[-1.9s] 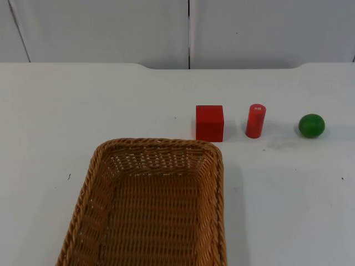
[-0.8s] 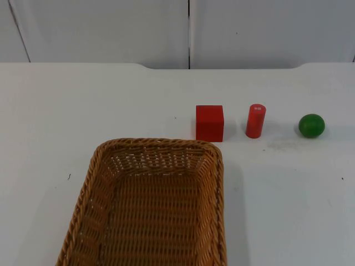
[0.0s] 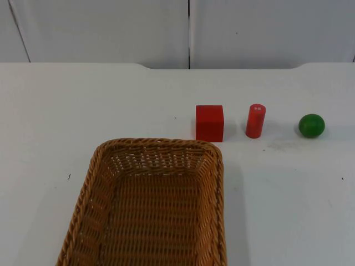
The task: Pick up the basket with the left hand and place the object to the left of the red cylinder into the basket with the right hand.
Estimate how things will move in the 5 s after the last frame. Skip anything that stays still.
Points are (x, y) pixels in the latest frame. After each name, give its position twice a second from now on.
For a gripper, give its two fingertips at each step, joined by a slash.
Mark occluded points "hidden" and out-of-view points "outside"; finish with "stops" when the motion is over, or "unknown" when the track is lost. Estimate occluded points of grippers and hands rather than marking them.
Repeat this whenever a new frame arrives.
left gripper: outside outside outside outside outside outside outside outside outside (95, 206)/(30, 209) (115, 227)/(50, 224)

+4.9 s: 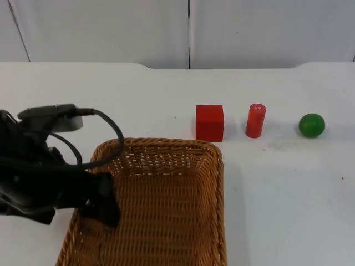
brown wicker basket: (149, 217) (149, 217) (149, 220) (150, 220) (109, 201) (101, 192) (93, 184) (89, 178) (90, 177) (96, 173) (97, 169)
left gripper: (115, 224)/(49, 221) (117, 239)/(55, 233) (106, 238)/(72, 234) (99, 232)/(87, 229) (63, 207)/(52, 204) (53, 193)/(42, 191) (42, 180)/(32, 179) (36, 172)/(26, 171) (37, 172)/(27, 171) (43, 167)/(32, 166) (44, 163)/(33, 162)
right gripper: outside outside outside outside outside outside outside outside outside (317, 18)/(316, 9) (255, 73)/(258, 57)

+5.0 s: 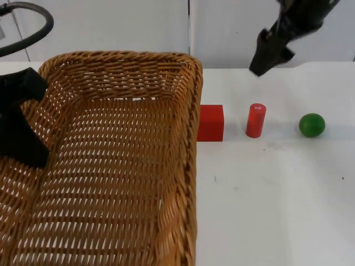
brown wicker basket: (97, 169) (97, 169) (97, 168) (98, 168) (98, 167) (95, 167) (93, 167) (90, 168) stops
red cube: (210, 123) (210, 123) (210, 123) (210, 123) (212, 113) (225, 66) (238, 19) (231, 3) (183, 14) (148, 37) (132, 67)
right gripper: (255, 73)/(258, 57) (230, 106)/(236, 85) (206, 140)/(214, 114) (205, 137)/(212, 116) (206, 125)/(213, 108) (220, 74)/(226, 63) (235, 22)/(238, 18) (226, 11)/(230, 2) (176, 32)/(183, 16) (139, 60)/(149, 40) (124, 90)/(133, 66)

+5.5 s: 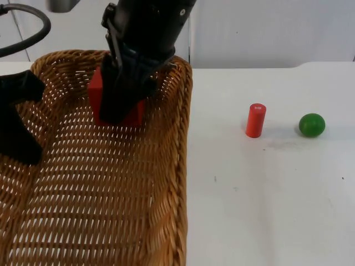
brown wicker basket: (88, 168) (86, 170) (86, 170) (86, 171) (86, 171) (85, 172) (84, 171) (85, 174) (86, 178) (87, 183) (86, 182)
red cube: (117, 96) (124, 116) (124, 116) (124, 117) (125, 119) (126, 120) (126, 120) (126, 126) (124, 135) (122, 144) (122, 144)
left gripper: (37, 160)/(27, 159) (36, 162)/(26, 161) (36, 161)/(26, 160) (36, 163)/(26, 161) (36, 163)/(26, 162) (36, 164)/(26, 163) (36, 164)/(26, 163) (41, 167)/(31, 165) (49, 172)/(39, 171) (57, 178)/(48, 176) (59, 177)/(49, 175)
right gripper: (109, 120)/(117, 93) (104, 127)/(120, 86) (122, 81)/(132, 51) outside outside (332, 23)/(318, 3) (337, 38)/(325, 18) (341, 47)/(329, 28) (340, 46)/(328, 27) stops

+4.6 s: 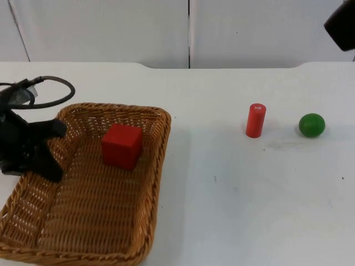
left gripper: (58, 179)/(49, 177) (59, 177)/(49, 175) (80, 157)/(24, 172) (62, 109)/(11, 121) (45, 59)/(0, 70) (26, 16)/(0, 27) outside outside outside outside outside
right gripper: (340, 46)/(327, 27) (339, 46)/(326, 26) (339, 46)/(326, 26) (338, 44)/(325, 25) (336, 40)/(322, 20) (325, 26)/(312, 6) (316, 40)/(304, 20) (310, 84)/(299, 66) outside outside outside

